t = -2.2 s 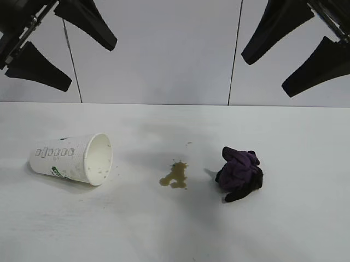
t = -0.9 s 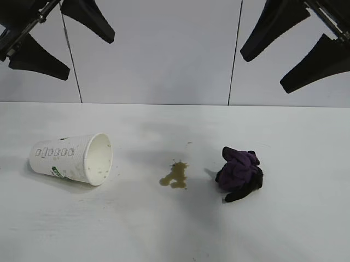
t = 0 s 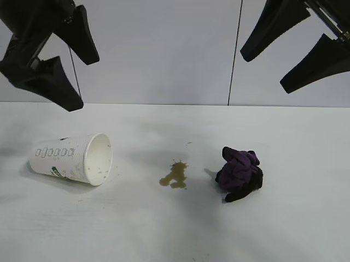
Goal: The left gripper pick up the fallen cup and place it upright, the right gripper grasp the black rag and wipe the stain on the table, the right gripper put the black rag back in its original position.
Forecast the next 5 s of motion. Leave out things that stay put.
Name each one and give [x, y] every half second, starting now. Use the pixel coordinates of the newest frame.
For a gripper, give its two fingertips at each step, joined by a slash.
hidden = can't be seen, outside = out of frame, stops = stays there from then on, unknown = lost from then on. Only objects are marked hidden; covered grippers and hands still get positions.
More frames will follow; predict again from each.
white paper coffee cup: [72, 159] [72, 159] [72, 159] [72, 159] [74, 156] [83, 121] [78, 67] [55, 73] [60, 118] [64, 130] [66, 134]
left gripper: [77, 107]/[94, 60] [67, 141]/[89, 97] [69, 160]/[92, 119] [71, 178]/[94, 142] [78, 181]/[95, 148] [96, 137]/[98, 108] [97, 67]/[86, 48] [67, 62]/[61, 52] [74, 114]/[66, 101] [75, 133]/[65, 115] [62, 157]/[49, 134]

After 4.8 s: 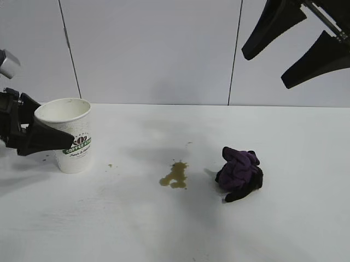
black and purple rag: [240, 173] [240, 173] [240, 173] [240, 173] [240, 173] [240, 173] [240, 173] [240, 173] [245, 177] [214, 140] [142, 122]
right gripper: [245, 55]/[284, 83] [245, 55]/[284, 83] [245, 55]/[284, 83] [246, 57]/[286, 85] [246, 58]/[286, 86] [252, 68]/[293, 93] [264, 127]/[304, 136] [248, 150]/[283, 159] [245, 171]/[261, 172] [213, 135]/[223, 135] [142, 114]/[151, 115]

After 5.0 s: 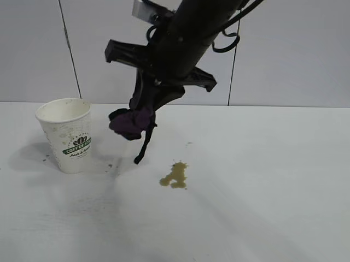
black and purple rag: [134, 123] [133, 179] [180, 181] [191, 160] [187, 165] [228, 163] [194, 153] [156, 160] [124, 166] [122, 166] [168, 152]
right gripper: [134, 114]/[143, 115] [133, 169]/[142, 169] [178, 173]/[187, 173] [191, 154]/[199, 154] [186, 157]/[195, 157] [227, 155]/[236, 153] [195, 146]/[203, 145] [159, 153]/[168, 153] [128, 160]/[137, 161] [125, 160]/[134, 161] [169, 147]/[178, 147]

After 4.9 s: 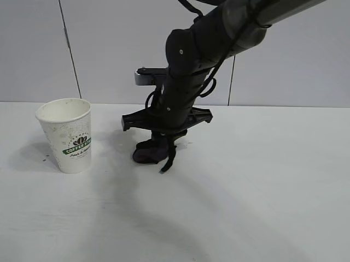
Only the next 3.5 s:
black and purple rag: [155, 152] [209, 153] [264, 152] [247, 161] [214, 165] stops
right gripper: [156, 146]/[165, 147] [211, 148]/[220, 147] [264, 146]/[273, 145] [247, 153]/[257, 152] [207, 159]/[229, 159] [203, 113]/[244, 113] outside outside

